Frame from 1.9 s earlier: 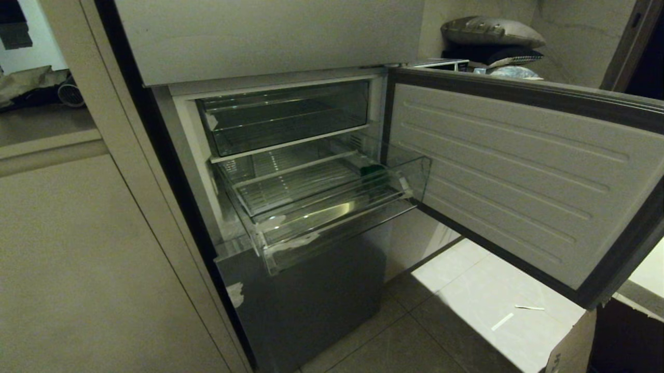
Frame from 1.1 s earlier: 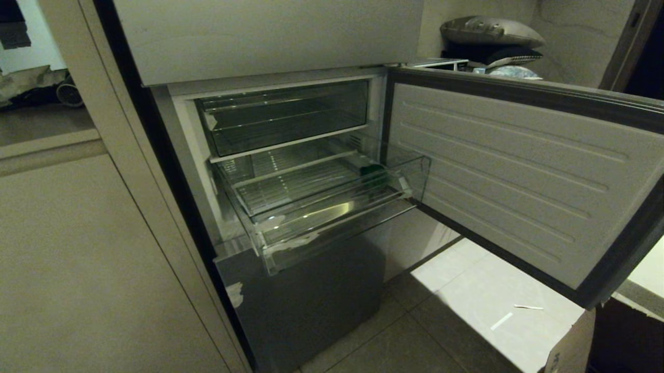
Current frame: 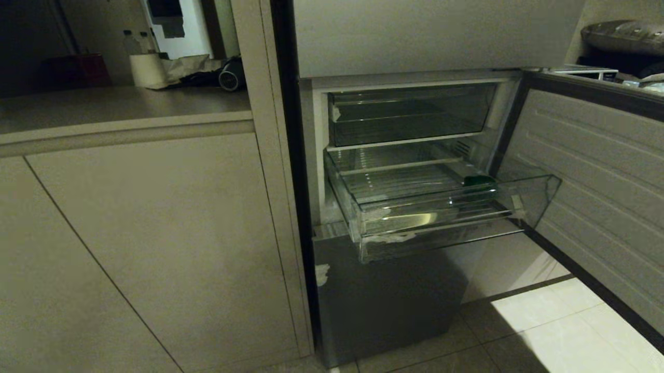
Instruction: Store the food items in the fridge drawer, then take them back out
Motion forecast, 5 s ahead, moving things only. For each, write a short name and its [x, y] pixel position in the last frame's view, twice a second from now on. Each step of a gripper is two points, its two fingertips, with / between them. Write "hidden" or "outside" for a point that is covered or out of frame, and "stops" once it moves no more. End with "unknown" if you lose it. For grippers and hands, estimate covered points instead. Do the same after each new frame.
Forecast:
robot's right gripper: outside outside outside outside outside outside outside outside outside [640, 246]/[641, 246] [626, 243]/[627, 243]

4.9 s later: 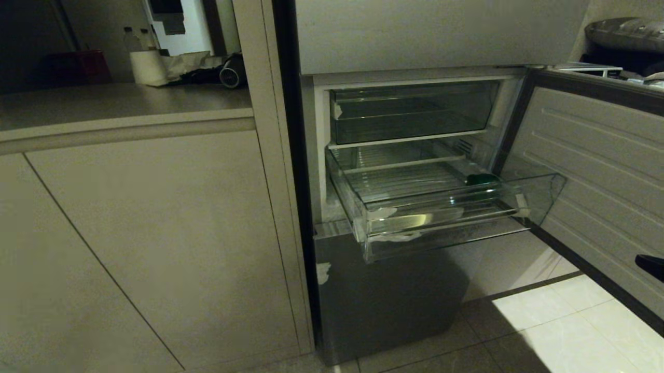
green bell pepper: [482, 188] [496, 202] [515, 220] [518, 223] [518, 223] [518, 223] [518, 223] [517, 223] [517, 223] stops
clear plastic fridge drawer: [435, 201] [442, 219] [455, 241] stops
robot's right gripper: [629, 243]/[630, 243] [610, 234]/[612, 234] [603, 211]/[604, 211] [584, 180]/[585, 180] [534, 181]/[535, 181] [516, 177]/[523, 177] [493, 187]/[525, 185] [482, 197]/[523, 195] [478, 203]/[521, 199] [485, 205]/[514, 202] [485, 198]/[510, 196]

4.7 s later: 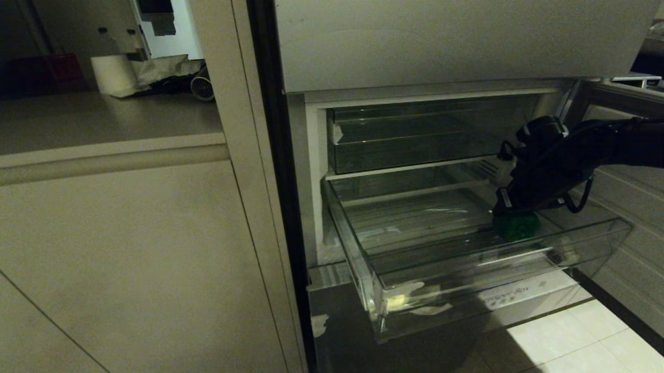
green bell pepper: [516, 223] [512, 215] [508, 207] [517, 198] [556, 195] hidden hidden hidden hidden hidden hidden
robot's right gripper: [486, 202]/[512, 200] [484, 195]/[509, 192] [478, 185]/[503, 182] [485, 174]/[512, 171] [515, 168]/[547, 165] [592, 163]/[635, 160] outside stops

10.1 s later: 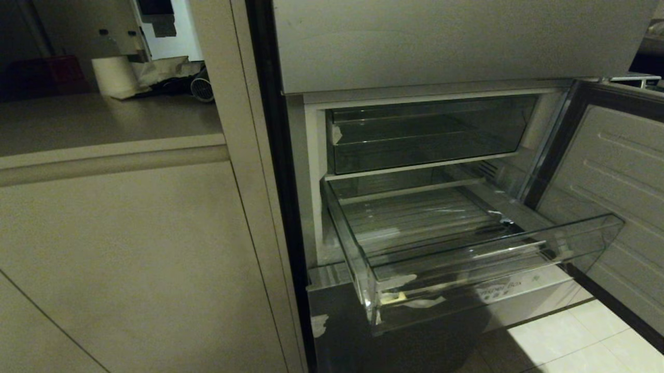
clear plastic fridge drawer: [452, 240] [452, 240] [452, 240] [452, 240] [452, 240] [452, 240] [440, 229] [424, 209] [414, 194] [411, 189] [411, 189]
robot's right gripper: outside outside outside outside [611, 292]/[612, 293] [559, 283]/[560, 283] [501, 248]/[502, 248] [450, 206]/[451, 206] [423, 176]/[424, 176] [421, 175]/[422, 175] [518, 169]/[519, 169]

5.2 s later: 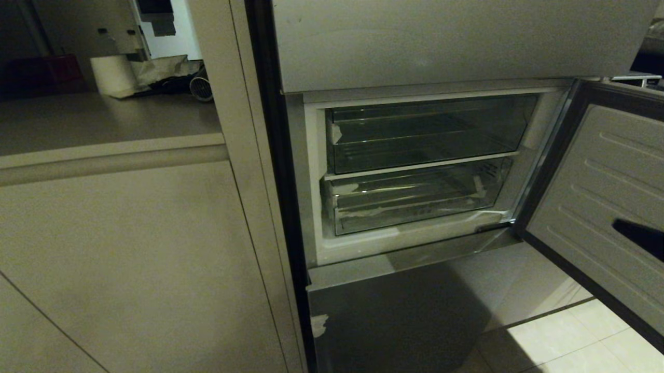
clear plastic fridge drawer: [411, 189] [409, 189] [407, 189] [343, 190] [288, 195] [274, 197] [278, 190] [286, 175] stops
robot's right gripper: [609, 211]/[610, 211] outside outside outside outside outside outside outside outside outside outside

